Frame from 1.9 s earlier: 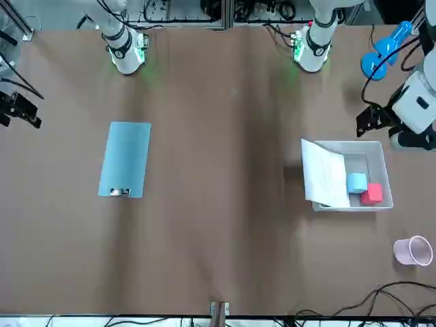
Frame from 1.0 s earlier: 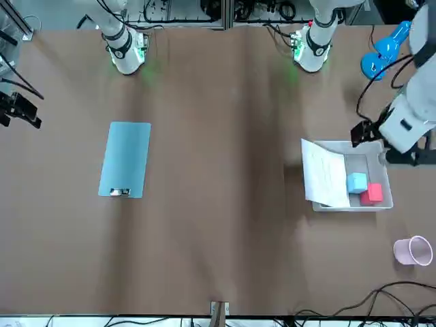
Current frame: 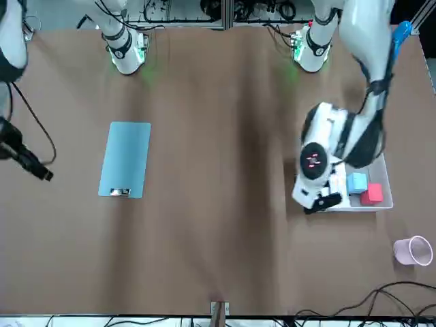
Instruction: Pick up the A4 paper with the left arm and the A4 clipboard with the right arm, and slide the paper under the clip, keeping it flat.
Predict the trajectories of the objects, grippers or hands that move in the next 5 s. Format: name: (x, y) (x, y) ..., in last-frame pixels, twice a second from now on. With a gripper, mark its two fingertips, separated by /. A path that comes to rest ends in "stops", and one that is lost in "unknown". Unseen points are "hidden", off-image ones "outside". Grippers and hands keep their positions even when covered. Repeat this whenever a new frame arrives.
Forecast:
white A4 paper sheet: (325, 175) (325, 175) (325, 175) (325, 175) (325, 175) (326, 175) (329, 173) (332, 172) (338, 170) (345, 166) (349, 163)
left gripper: (51, 179)/(40, 176) (74, 196)/(64, 198) (93, 202)/(83, 207) (105, 202)/(96, 208) (113, 195)/(108, 207) (118, 192)/(114, 207) (122, 191)/(118, 205) (123, 192)/(120, 203) (125, 193)/(122, 200) (126, 193)/(124, 198) (128, 191)/(125, 195)
right gripper: (300, 184)/(323, 189) (295, 175)/(310, 181) (297, 173)/(307, 178) (299, 172)/(307, 176) (303, 171)/(308, 174) (307, 170)/(310, 172) (316, 167)/(318, 169) (326, 166)/(328, 168) (335, 165)/(337, 167) (338, 164)/(340, 167) (341, 163)/(343, 166)

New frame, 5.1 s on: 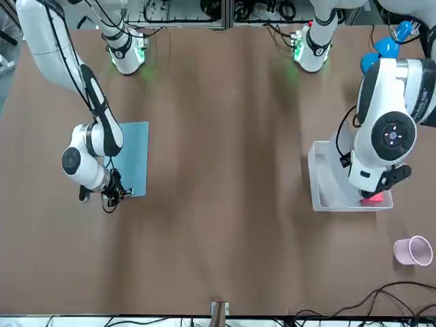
white A4 paper sheet: (349, 162) (352, 161) (353, 159) (352, 156) (353, 154) (349, 154) (342, 154) (332, 159) (320, 167) (316, 171) (312, 175)
blue clipboard: (125, 159) (126, 156) (125, 153) (132, 149) (168, 155) (192, 170) (208, 170) (216, 170) stops
left gripper: (128, 191)/(125, 195) (130, 187)/(127, 191) (132, 189)/(129, 193) (145, 195)/(142, 200) (178, 201)/(174, 206) (202, 211)/(197, 215) (214, 209)/(210, 213) (220, 208)/(216, 212) (221, 208)/(217, 213) (218, 208)/(215, 217) (215, 207)/(213, 222)
right gripper: (342, 163)/(344, 166) (349, 162)/(351, 165) (352, 160)/(354, 164) (353, 158)/(355, 161) (357, 158)/(359, 162) (356, 159)/(359, 162) (351, 161)/(354, 164) (342, 166)/(346, 168) (330, 172)/(334, 175) (328, 176)/(333, 179) (326, 180)/(331, 182)

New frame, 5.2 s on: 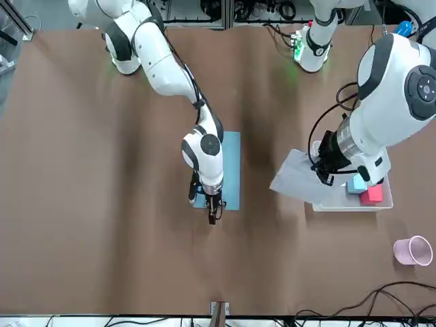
white A4 paper sheet: (311, 177) (309, 178) (288, 185) (263, 193) (238, 202) (231, 194) (225, 187) (219, 181) (219, 182) (220, 177) (220, 172)
left gripper: (214, 206)/(213, 223) (216, 208)/(215, 217) (183, 201)/(170, 209) (143, 192)/(114, 201) (102, 183)/(58, 193) (81, 167)/(41, 174) (60, 152)/(24, 155) (42, 140)/(10, 140) (42, 142)/(9, 141) (45, 141)/(13, 142) (46, 141)/(14, 141)
right gripper: (326, 182)/(330, 184) (324, 182)/(329, 185) (300, 185)/(305, 187) (271, 187)/(276, 189) (242, 190)/(247, 191) (232, 184)/(236, 185) (223, 178)/(226, 179) (216, 174)/(218, 174) (216, 173)/(219, 173) (216, 165)/(218, 165) (214, 157)/(216, 157)

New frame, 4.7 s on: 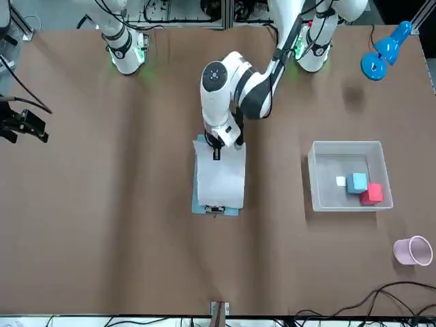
white A4 paper sheet: (220, 174) (219, 171) (217, 167) (214, 167) (216, 172) (215, 173) (215, 175) (216, 177) (215, 177) (215, 175) (215, 168)
right gripper: (215, 159)/(218, 159) (212, 156)/(215, 156) (208, 151)/(210, 151) (204, 149)/(206, 149) (207, 155)/(210, 156) (208, 159)/(211, 159) (210, 162)/(213, 162) (213, 166)/(216, 166) (212, 165)/(215, 165) (211, 165)/(214, 164) (212, 172)/(214, 161)

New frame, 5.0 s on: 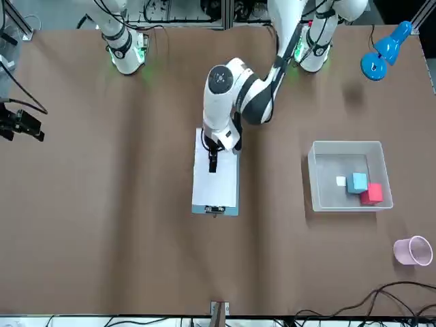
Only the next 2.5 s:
right gripper: (212, 172)/(214, 161) (224, 168)/(228, 155) (262, 181)/(270, 168) (294, 165)/(310, 155) (325, 149)/(349, 143) (357, 133)/(389, 131)

